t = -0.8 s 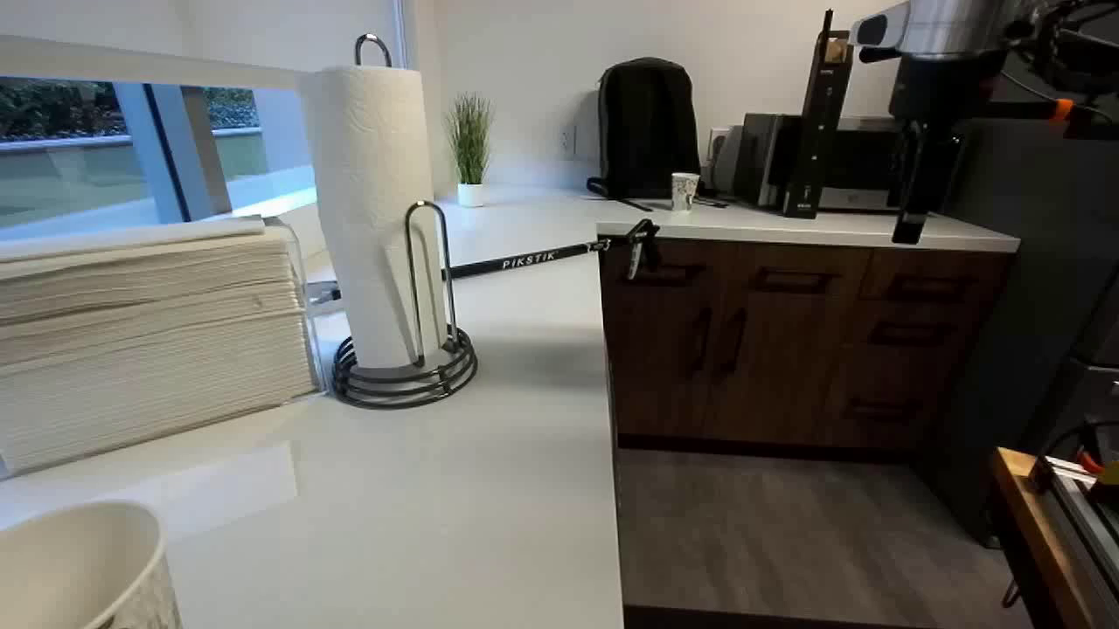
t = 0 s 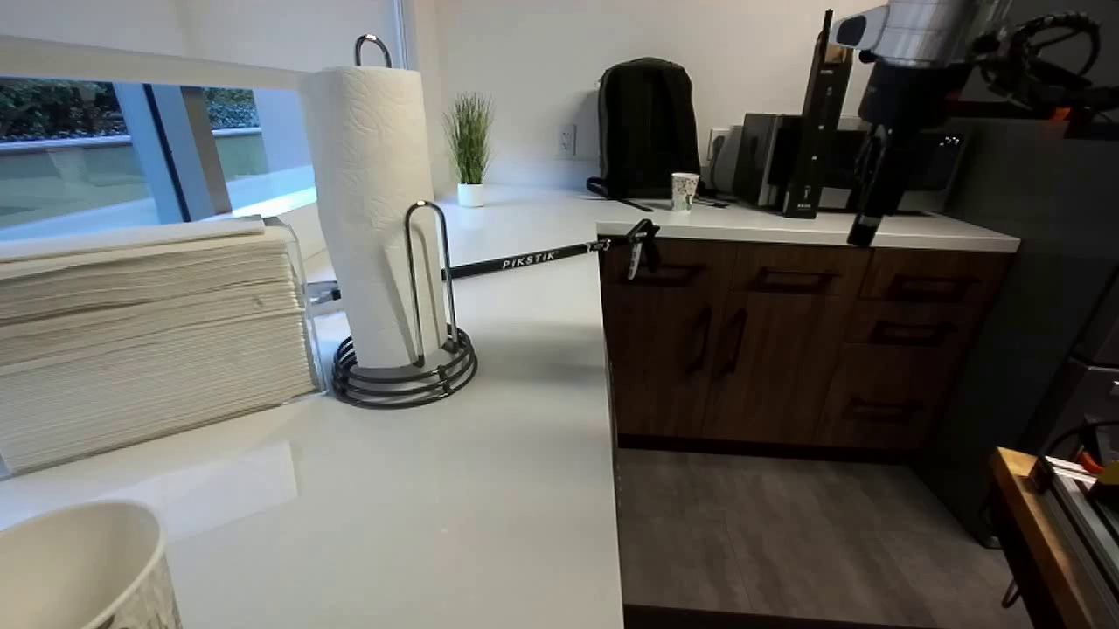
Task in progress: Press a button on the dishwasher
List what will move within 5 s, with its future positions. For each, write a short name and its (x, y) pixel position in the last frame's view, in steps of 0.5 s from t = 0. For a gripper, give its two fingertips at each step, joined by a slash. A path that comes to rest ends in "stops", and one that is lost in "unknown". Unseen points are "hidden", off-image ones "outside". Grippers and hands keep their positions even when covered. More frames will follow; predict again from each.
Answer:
gripper: (854, 209)/(858, 242) (754, 273)/(769, 305) (711, 327)/(734, 355) (707, 328)/(728, 356) (683, 354)/(687, 368) (649, 370)/(649, 370) (646, 372)/(646, 372) (643, 378)/(643, 379) (631, 378)/(631, 378) (621, 384)/(621, 384) (618, 384)/(618, 385)

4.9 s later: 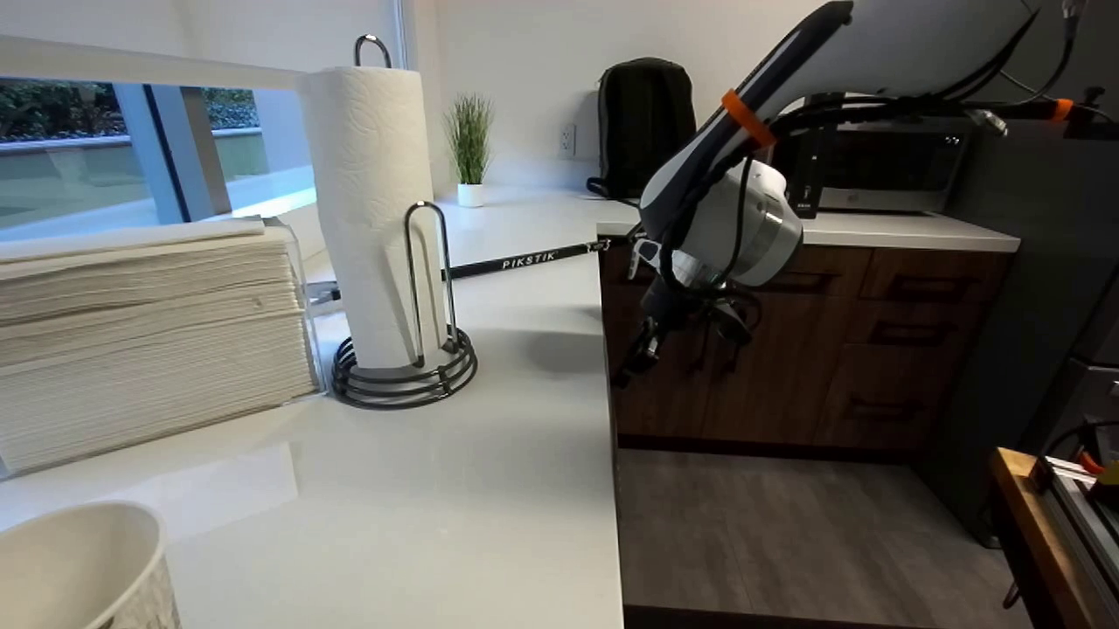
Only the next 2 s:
gripper: (618, 384)/(618, 384) (617, 386)/(617, 386) (617, 387)/(617, 387) (627, 394)/(627, 394) (671, 380)/(671, 381)

